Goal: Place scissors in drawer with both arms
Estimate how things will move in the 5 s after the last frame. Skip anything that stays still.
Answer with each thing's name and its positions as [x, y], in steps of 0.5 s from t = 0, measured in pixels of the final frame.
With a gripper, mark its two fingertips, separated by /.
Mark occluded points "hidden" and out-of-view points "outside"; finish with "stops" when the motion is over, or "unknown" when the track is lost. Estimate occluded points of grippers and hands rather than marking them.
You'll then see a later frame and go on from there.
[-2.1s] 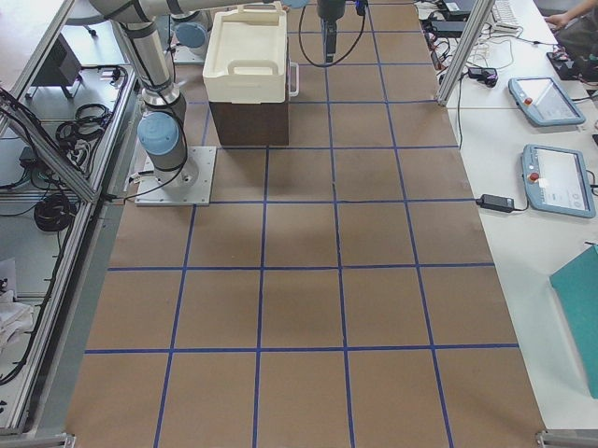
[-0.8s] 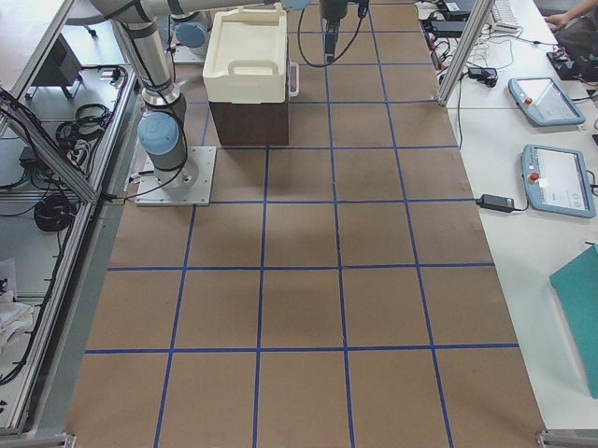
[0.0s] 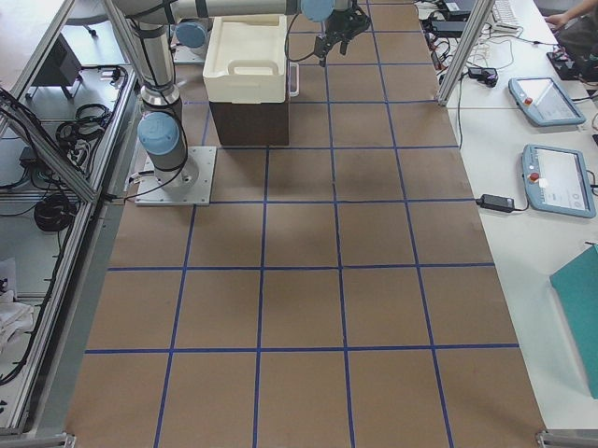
robot's left gripper: outside outside outside outside outside outside outside outside [293, 3]/[277, 5] [288, 16]/[272, 17] [290, 17]/[273, 18]
robot's right gripper: [341, 56]/[323, 66] [337, 62]/[316, 68] [333, 70]/[312, 72] [330, 75]/[309, 74] [325, 76]/[304, 74] [320, 80]/[299, 77] [317, 83]/[296, 79] [315, 84]/[295, 80] [314, 87]/[294, 81] stops

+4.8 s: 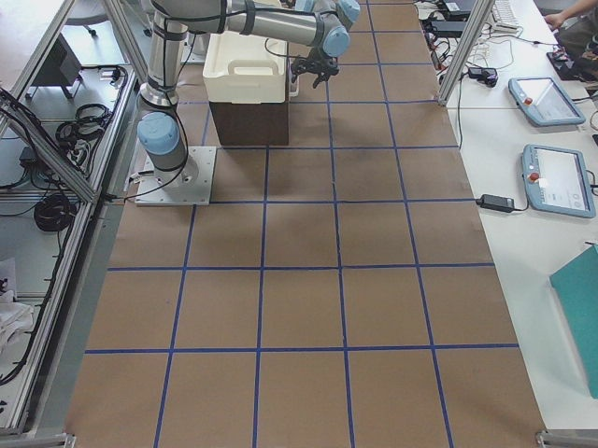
wooden drawer with white handle: [264, 84] [266, 84] [268, 84] [273, 84] [277, 84] [282, 84] [288, 84] [292, 84] [296, 85] [300, 85] [303, 85]
robot's left gripper: [289, 16]/[273, 17] [290, 18]/[274, 19] [288, 20]/[276, 20] [289, 19]/[277, 20] [288, 18]/[281, 18] [295, 9]/[288, 10] outside outside [337, 0]/[328, 1] stops
robot's right gripper: [312, 88]/[293, 83] [311, 89]/[291, 84] [317, 88]/[298, 84] [323, 85]/[303, 84] [328, 82]/[308, 82] [333, 82]/[313, 83] [338, 81]/[318, 83] [341, 82]/[322, 84] [343, 82]/[324, 85] [348, 82]/[329, 85] [352, 81]/[333, 85]

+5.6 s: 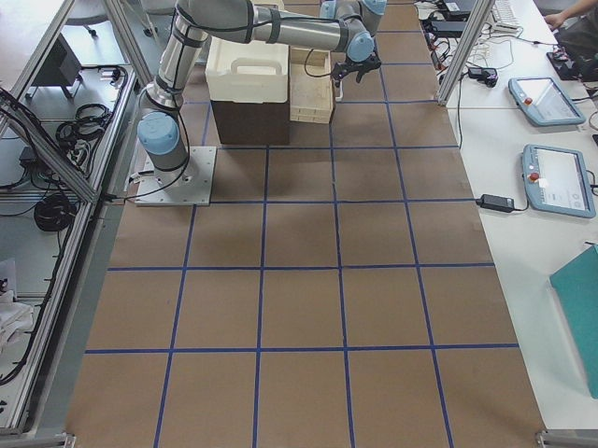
orange-handled scissors: hidden hidden hidden hidden hidden hidden [321, 40] [315, 61] [308, 75] [303, 77] [302, 82]
robot's left gripper: [335, 5]/[326, 6] [335, 6]/[326, 6] [335, 6]/[326, 6] [335, 6]/[326, 6] [335, 8]/[326, 8] [329, 21]/[319, 20] [326, 50]/[316, 48] [321, 75]/[312, 74] [311, 79]/[302, 77] [306, 81]/[297, 78] [311, 81]/[292, 76]
robot's right gripper: [356, 83]/[337, 87] [361, 83]/[342, 87] [363, 83]/[344, 88] [364, 77]/[344, 82] [360, 60]/[341, 68] [352, 47]/[342, 61] [347, 49]/[348, 66] [340, 47]/[341, 64] stops

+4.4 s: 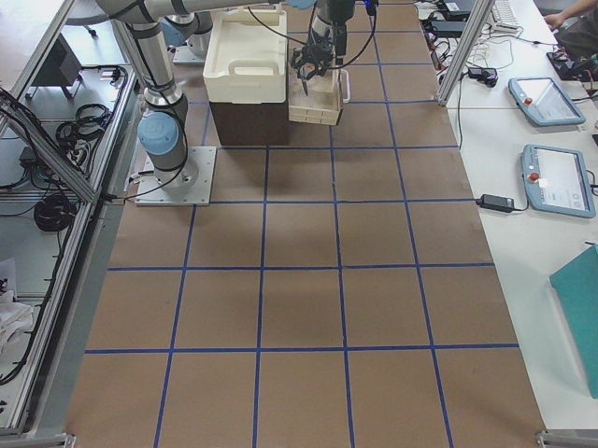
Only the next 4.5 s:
robot's left gripper: [306, 80]/[297, 78] [310, 81]/[293, 77] [315, 73]/[293, 68] [330, 36]/[309, 37] outside outside outside outside stops

